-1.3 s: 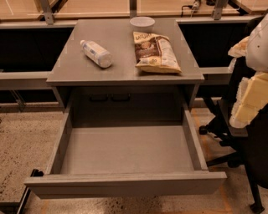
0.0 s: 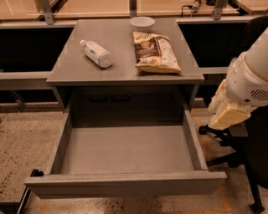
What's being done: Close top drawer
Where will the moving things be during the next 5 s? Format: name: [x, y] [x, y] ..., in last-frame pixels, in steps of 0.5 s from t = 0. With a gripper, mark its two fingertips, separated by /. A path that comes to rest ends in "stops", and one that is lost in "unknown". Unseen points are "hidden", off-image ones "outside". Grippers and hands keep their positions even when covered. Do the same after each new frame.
gray top drawer: [126, 146] [126, 146] [126, 146] [126, 146] [126, 142] [126, 136] [126, 134] [126, 127] [126, 124] [126, 115] [126, 112]
robot gripper with yellow fingers: [212, 125]/[211, 110] [206, 142]/[204, 134] [206, 159]/[204, 153] [210, 176]/[207, 170] [209, 187]/[207, 182] [205, 196]/[204, 191] [202, 194]/[200, 189] [191, 174]/[189, 169] [187, 166]/[186, 161] [182, 158]/[181, 154] [180, 155]/[179, 150]

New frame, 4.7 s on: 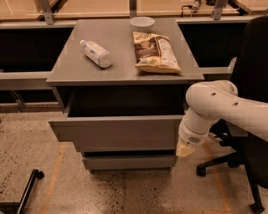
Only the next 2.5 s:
gray top drawer: [126, 112] [126, 112] [126, 110] [126, 107] [126, 107] [126, 104]
robot gripper with yellow fingers: [180, 155]/[179, 151] [179, 151]/[178, 146] [176, 140]/[174, 136] [174, 134]/[173, 129] [174, 135]/[173, 130] [175, 148]/[175, 117]

